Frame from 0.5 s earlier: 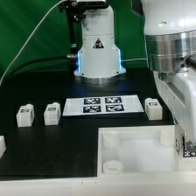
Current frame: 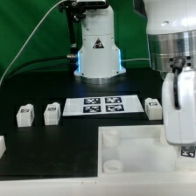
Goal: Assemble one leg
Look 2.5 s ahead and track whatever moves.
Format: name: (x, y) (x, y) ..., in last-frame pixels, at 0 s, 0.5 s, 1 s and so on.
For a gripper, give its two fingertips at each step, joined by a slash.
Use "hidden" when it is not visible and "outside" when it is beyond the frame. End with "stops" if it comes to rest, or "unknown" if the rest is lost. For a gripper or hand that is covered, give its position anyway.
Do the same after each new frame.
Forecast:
gripper: (191, 137)/(190, 146) (186, 133)/(194, 152) (175, 135)/outside (163, 141)/outside (177, 141)/(194, 144) (180, 139)/(190, 146)

